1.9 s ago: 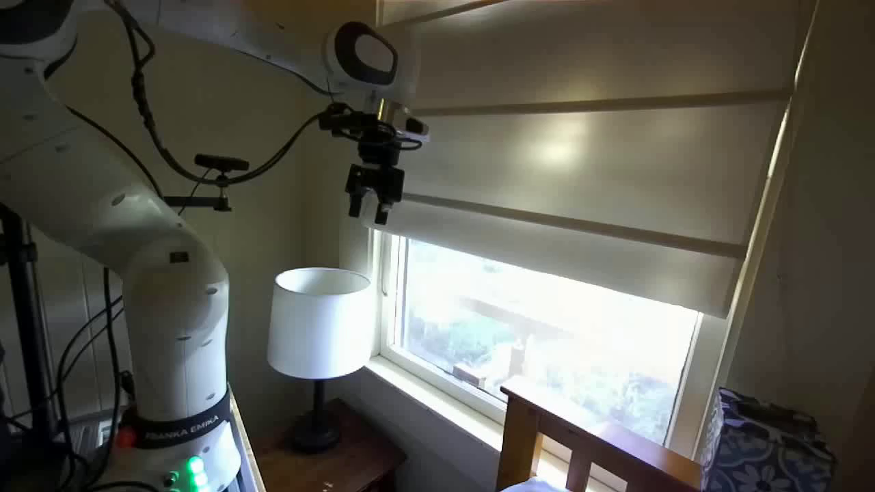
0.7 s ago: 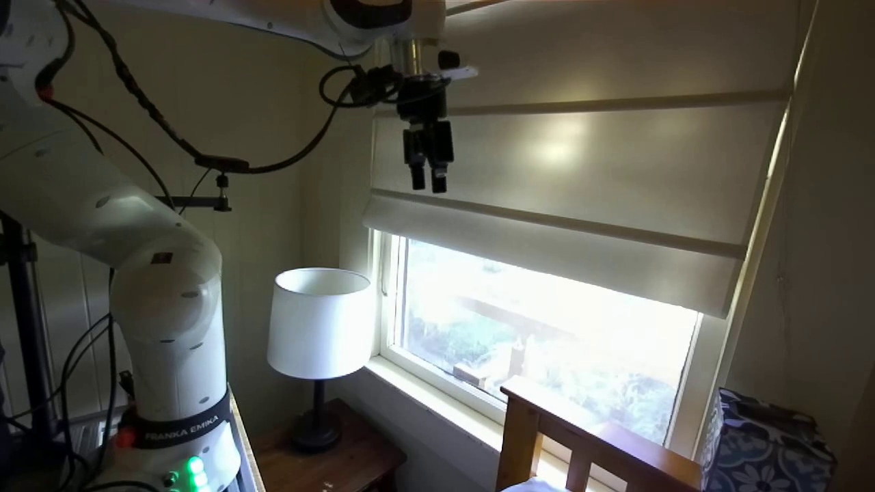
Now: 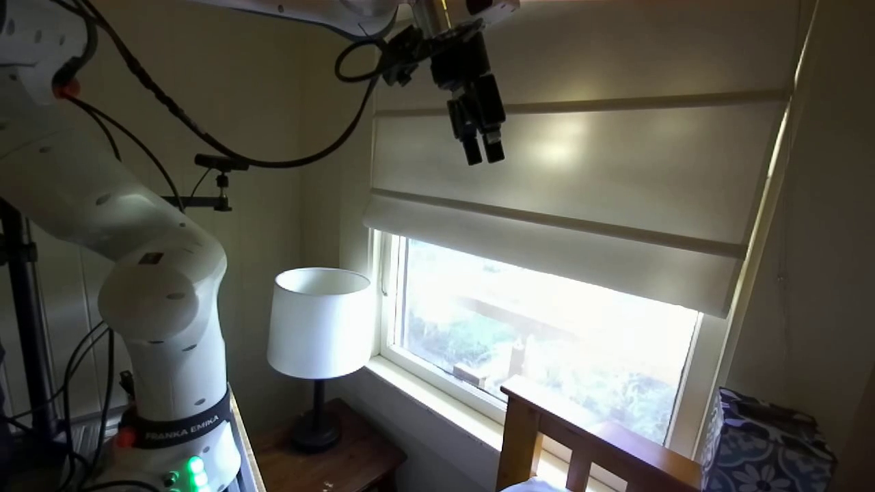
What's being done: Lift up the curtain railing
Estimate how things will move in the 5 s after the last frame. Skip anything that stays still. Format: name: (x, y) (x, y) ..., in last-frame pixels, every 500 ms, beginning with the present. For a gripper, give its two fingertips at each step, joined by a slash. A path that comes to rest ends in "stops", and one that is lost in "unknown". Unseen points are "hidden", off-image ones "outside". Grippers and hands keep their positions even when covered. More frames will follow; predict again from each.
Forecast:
gripper: (498, 160)/(479, 163) (592, 124)/(562, 131) (784, 77)/(722, 100) (865, 65)/(788, 95) outside/(809, 34) outside outside outside outside outside outside

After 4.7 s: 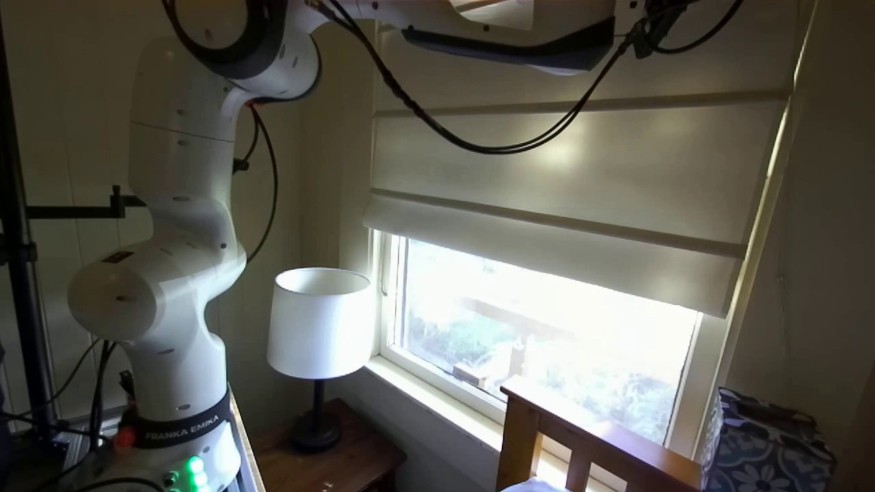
thin pull cord: (789, 184) (789, 184) (789, 184) (801, 184) (812, 182) (788, 181) (755, 179) (739, 180) (727, 180) (705, 179) (701, 179)
gripper: outside outside outside outside outside outside outside (774, 43)/(774, 43) (758, 133)/(758, 134) (735, 145)/(727, 151) (723, 141)/(723, 142)

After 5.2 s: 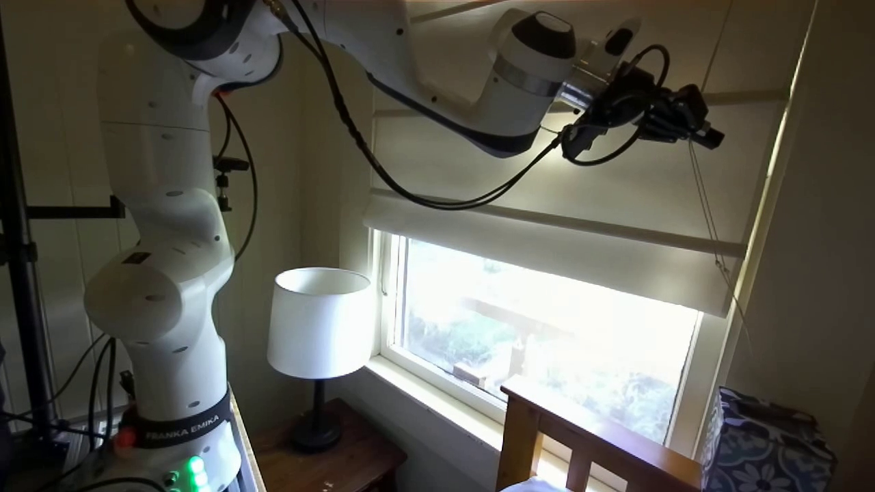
thin pull cord: (700, 179) (756, 188) (770, 187) (781, 186) (790, 184) stops
gripper: (719, 141)/(719, 141) (722, 126)/(702, 136) (717, 124)/(700, 131) (749, 94)/(705, 119) outside/(750, 31) outside/(758, 18) outside outside outside outside outside

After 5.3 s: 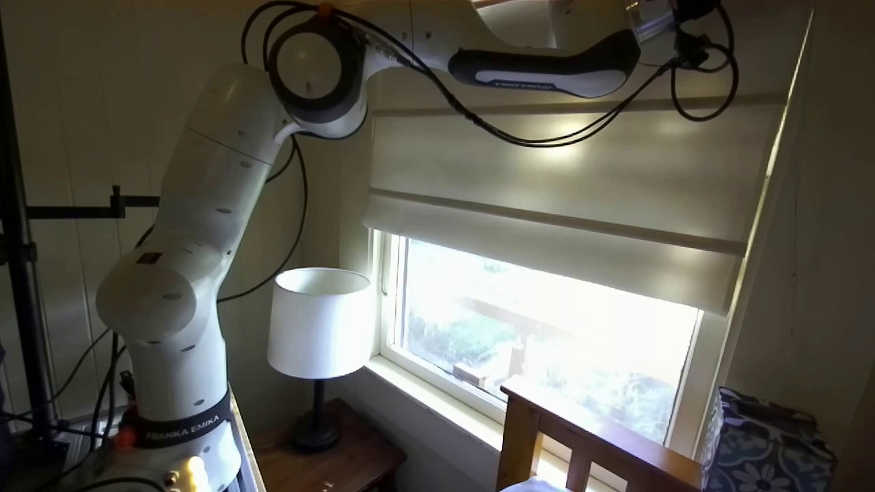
beige roman shade: (589, 142) (589, 142) (591, 142) (591, 137) (591, 127) (591, 120) stops
thin pull cord: (797, 184) (781, 184) (764, 183) (739, 194) (722, 210) (693, 211) (703, 219) (711, 222) stops
gripper: outside outside outside outside (773, 41)/(773, 42) (755, 111)/(754, 111) (754, 113)/(753, 113) (751, 141)/(750, 142) (745, 174)/(744, 175) (743, 178)/(742, 178) (742, 126)/(734, 129)

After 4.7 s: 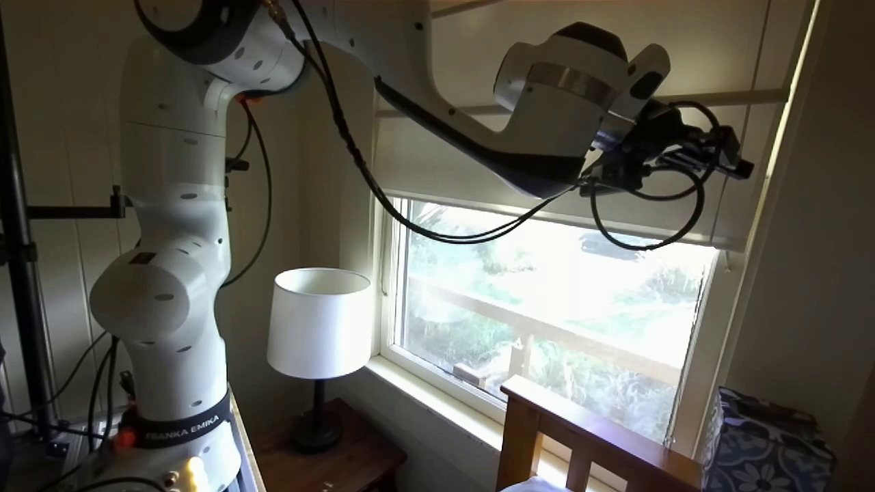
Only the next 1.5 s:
thin pull cord: (716, 224) (704, 220) (696, 219) (690, 219)
gripper: (746, 173)/(745, 173) (712, 85)/(692, 95) (623, 165)/(586, 184) unknown

